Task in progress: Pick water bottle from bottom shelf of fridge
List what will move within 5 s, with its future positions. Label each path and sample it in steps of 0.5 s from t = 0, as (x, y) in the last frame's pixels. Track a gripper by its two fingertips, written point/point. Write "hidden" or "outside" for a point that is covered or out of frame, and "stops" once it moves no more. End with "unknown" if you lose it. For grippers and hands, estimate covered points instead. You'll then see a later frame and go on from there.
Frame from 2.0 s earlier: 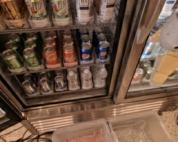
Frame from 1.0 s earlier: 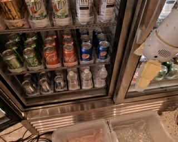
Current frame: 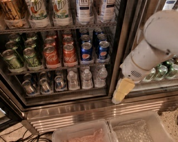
robot gripper with yellow fingers: (115, 103)/(120, 67) (108, 107)/(117, 75) (103, 108)/(113, 78) (96, 109)/(109, 82) (89, 109)/(104, 85) (82, 112)/(100, 91) (80, 113)/(98, 96) (79, 107)/(98, 95) (78, 104)/(98, 95) (77, 104)/(98, 94) (74, 102)/(95, 93)

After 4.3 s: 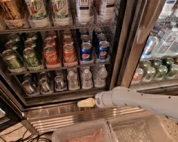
robot gripper with yellow fingers: (78, 104)/(98, 95) (75, 103)/(96, 94) (73, 101)/(95, 92) (72, 99)/(96, 89) (73, 97)/(96, 88) (74, 95)/(96, 87) (75, 93)/(96, 85) (75, 91)/(95, 83) (77, 89)/(96, 81) (79, 86)/(97, 79) (80, 81)/(97, 75)

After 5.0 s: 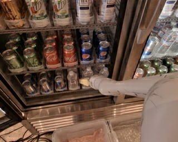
robot gripper with yellow fingers: (80, 81)/(97, 75) (81, 80)/(95, 75) (82, 79)/(94, 75) (82, 79)/(94, 75) (82, 80)/(94, 75) (82, 80)/(94, 75) (82, 79)/(94, 75) (81, 79)/(93, 75) stops

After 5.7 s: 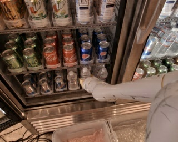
clear plastic water bottle: (86, 77) (86, 77) (86, 77) (86, 77) (88, 75) (91, 71) (92, 69) (91, 72) (90, 76) (87, 80) (85, 83)
robot gripper with yellow fingers: (80, 79)/(92, 75) (80, 79)/(92, 75) (80, 79)/(92, 75) (80, 79)/(92, 75) (81, 76)/(94, 73) (83, 71)/(97, 68) (84, 69)/(98, 65) (84, 72)/(98, 70) (83, 76)/(96, 74) (81, 79)/(93, 79) (79, 83)/(91, 83)

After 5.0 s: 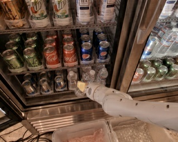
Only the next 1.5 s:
clear plastic water bottle: (85, 83) (82, 94) (81, 102) (80, 106)
robot gripper with yellow fingers: (79, 83)/(91, 83) (76, 92)/(87, 94) (75, 100)/(86, 102) (74, 104)/(86, 106)

